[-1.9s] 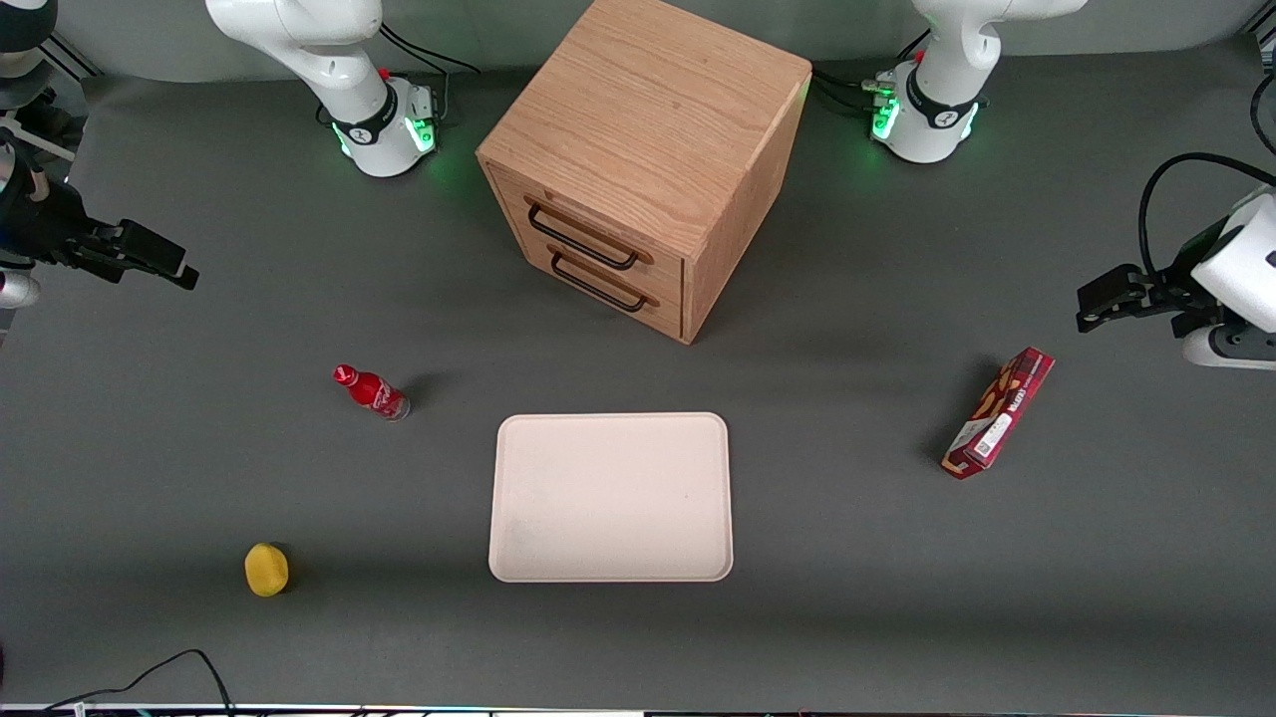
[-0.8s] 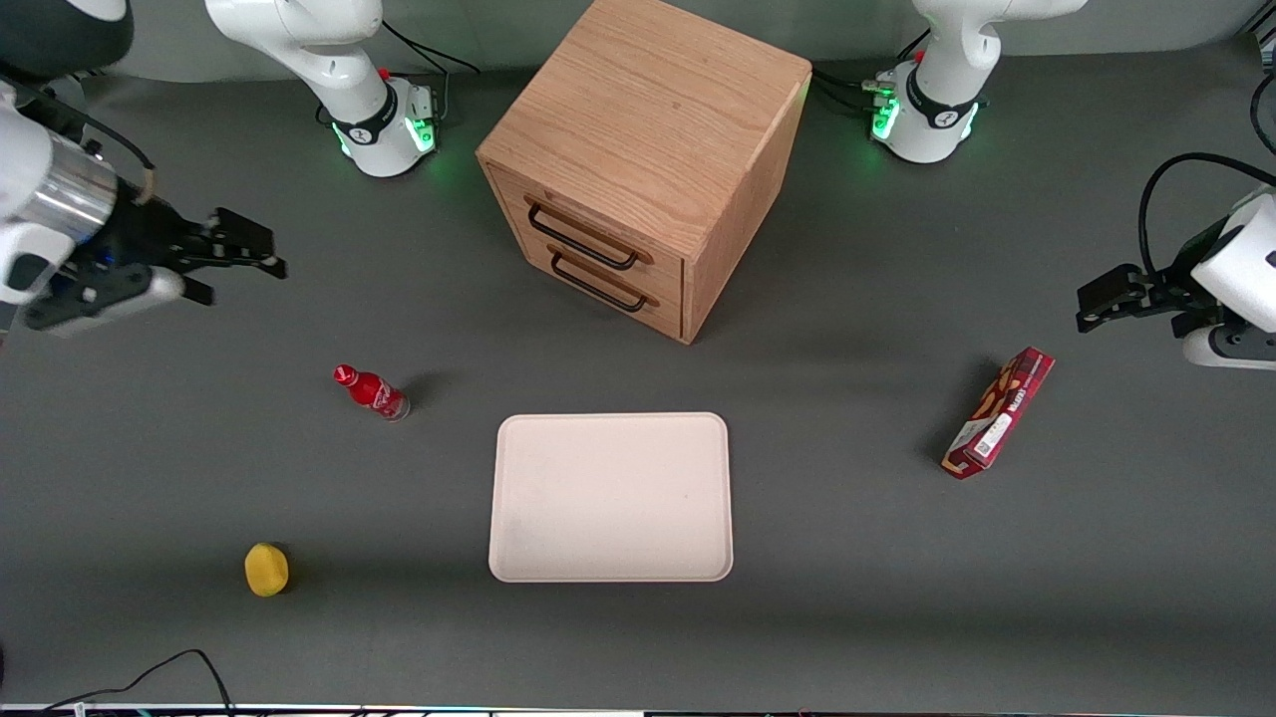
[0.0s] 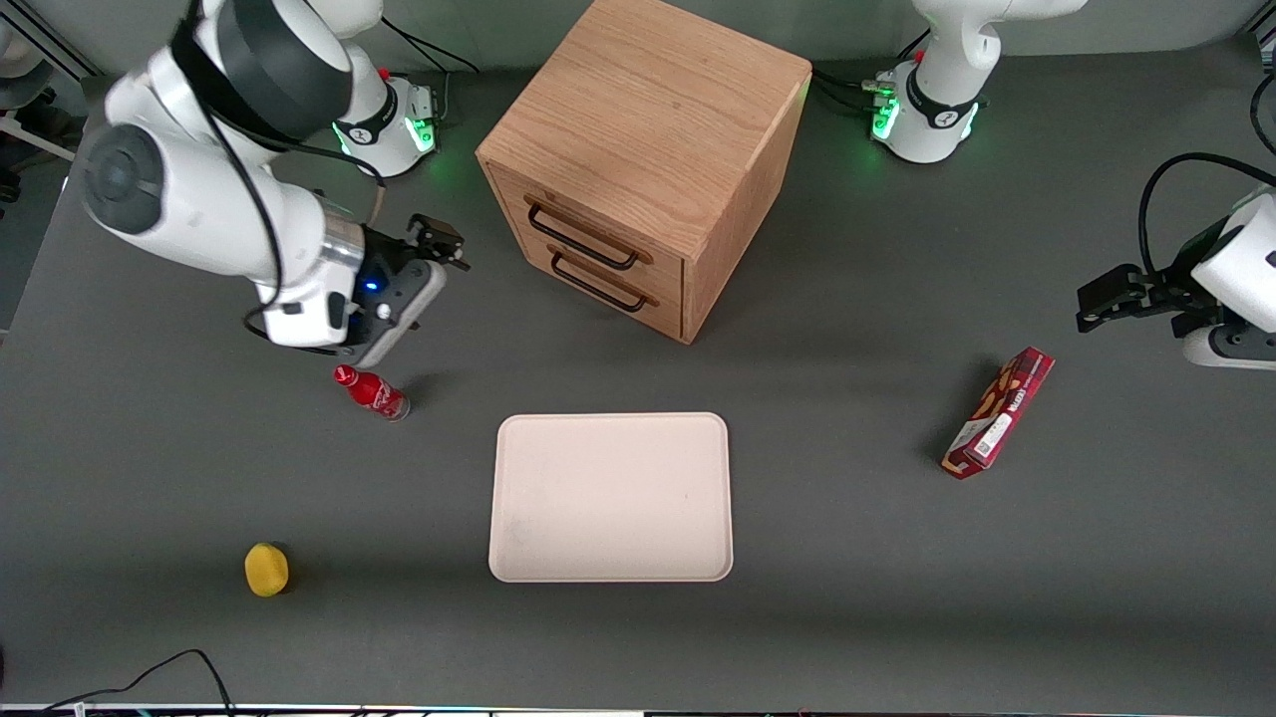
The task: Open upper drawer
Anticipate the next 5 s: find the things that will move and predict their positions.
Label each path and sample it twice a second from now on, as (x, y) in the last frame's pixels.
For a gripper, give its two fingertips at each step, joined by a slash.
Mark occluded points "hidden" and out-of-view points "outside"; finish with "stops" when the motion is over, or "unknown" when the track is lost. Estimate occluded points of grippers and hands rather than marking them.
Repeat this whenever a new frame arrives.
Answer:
gripper: (418, 321)/(465, 268) (452, 317)/(493, 262) (475, 299)/(513, 242) (514, 288)/(548, 231) (533, 283)/(565, 227) (552, 277)/(582, 221) (557, 280)/(587, 224) (556, 288)/(586, 233) (556, 297)/(586, 244) stops

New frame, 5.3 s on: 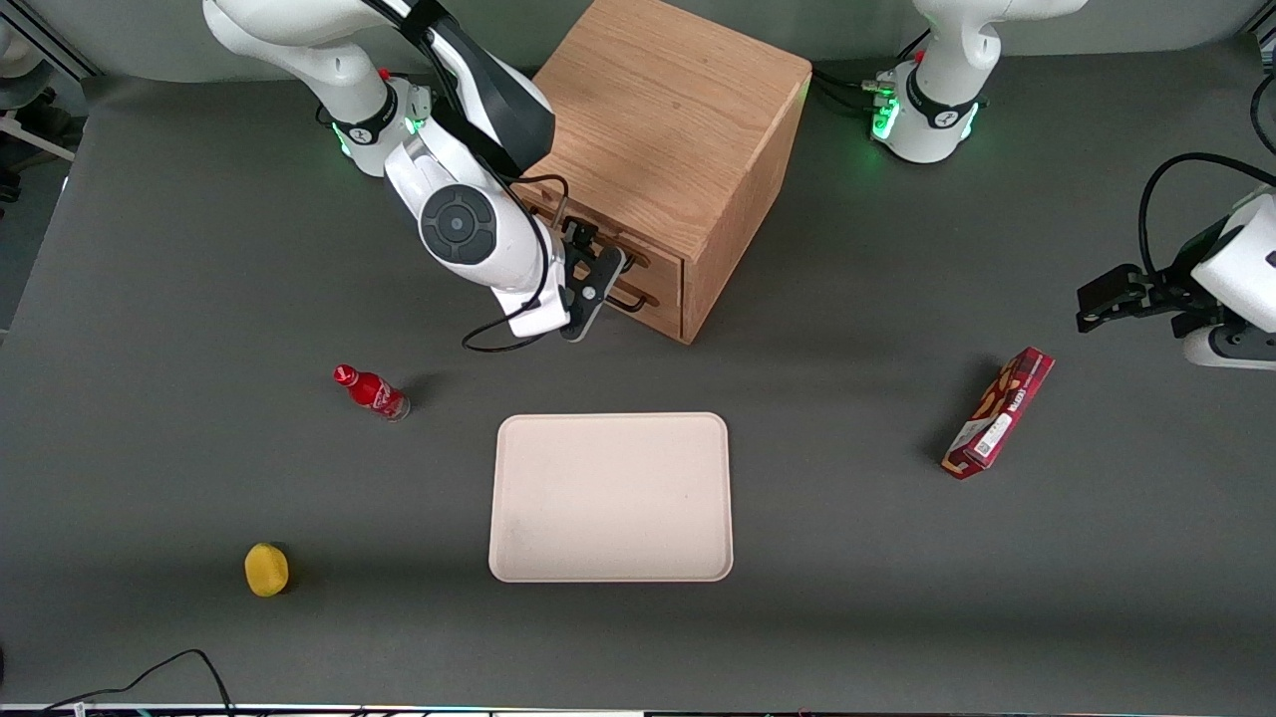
upper wooden drawer with black handle: (640, 149) (627, 170) (617, 188) (602, 211) (589, 232) (579, 246) (566, 265) (556, 280) (548, 292) (542, 300) (539, 304)
gripper: (559, 308)/(588, 255) (545, 331)/(576, 279) (536, 348)/(568, 296) (514, 373)/(547, 320) (503, 394)/(536, 341) (490, 410)/(523, 357) (471, 431)/(505, 378) (456, 447)/(491, 394) (445, 457)/(481, 403) (436, 465)/(473, 412) (431, 467)/(467, 414)

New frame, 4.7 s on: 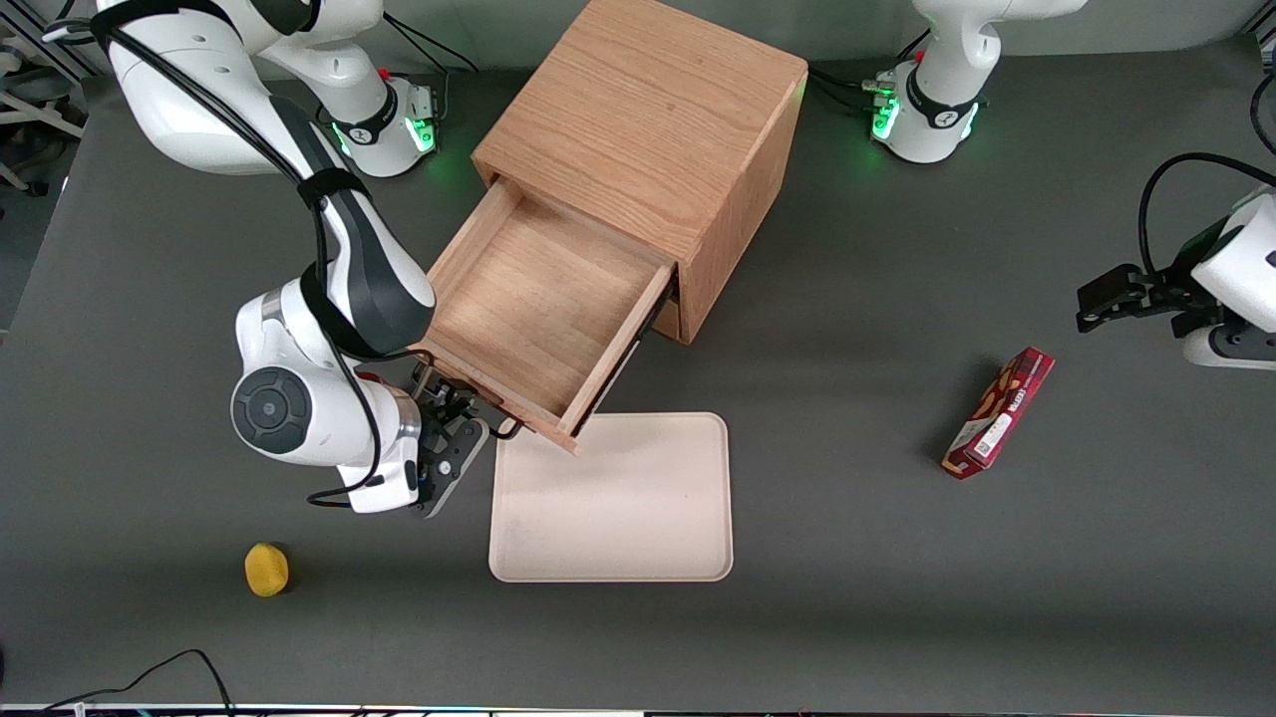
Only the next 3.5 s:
gripper: (434, 467)/(470, 413) (428, 465)/(464, 412) (413, 460)/(451, 404) (384, 432)/(422, 372) (259, 383)/(310, 321) (145, 325)/(212, 276) (55, 265)/(137, 235) (96, 226)/(176, 211)

